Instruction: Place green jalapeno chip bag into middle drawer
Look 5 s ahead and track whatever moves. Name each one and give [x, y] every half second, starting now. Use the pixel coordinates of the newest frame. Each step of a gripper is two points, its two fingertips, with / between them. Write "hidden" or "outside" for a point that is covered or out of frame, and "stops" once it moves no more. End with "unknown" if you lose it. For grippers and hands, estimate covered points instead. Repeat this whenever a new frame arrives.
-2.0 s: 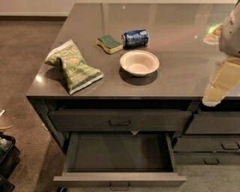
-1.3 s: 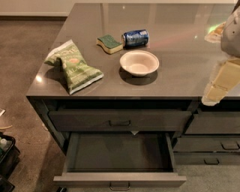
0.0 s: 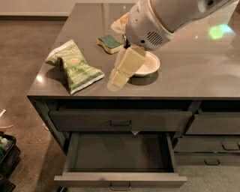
green jalapeno chip bag: [74, 67] [74, 67] [74, 67] [74, 67] [74, 67] [74, 67] [74, 67] [78, 69] [79, 71] [80, 73] [80, 73]
robot gripper: [113, 88]/[113, 27] [106, 87]/[111, 27] [85, 80]/[90, 26] [83, 81]/[87, 27] [76, 83]/[82, 32] [64, 87]/[68, 40] [58, 93]/[61, 48] [66, 99]/[70, 54] [68, 97]/[72, 58] [67, 92]/[70, 61] [68, 87]/[69, 64]

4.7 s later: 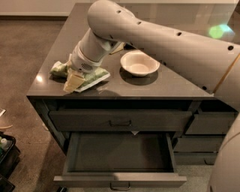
green jalapeno chip bag: [80, 73] [79, 73] [79, 73] [80, 76] [87, 94] [96, 114] [109, 130] [118, 137] [121, 139] [127, 150] [133, 161]
robot gripper: [67, 90]/[69, 63] [68, 86]/[68, 65] [68, 82]/[68, 68] [68, 85]/[68, 71] [74, 97]/[73, 86] [81, 112]/[80, 103] [93, 126]/[94, 117] [103, 132]/[106, 124] [107, 134]/[109, 125] [113, 143]/[115, 136] [120, 154]/[123, 148]

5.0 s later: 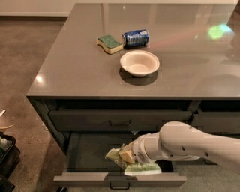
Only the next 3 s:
green jalapeno chip bag: [133, 161] [132, 158] [132, 157] [132, 159] [131, 159] [130, 158] [128, 157]
robot gripper: [120, 154]/[123, 148] [120, 151]/[122, 146] [121, 151]/[123, 146] [122, 152]/[124, 147] [121, 152]/[123, 147] [118, 154]/[122, 146] [109, 161]/[119, 143]

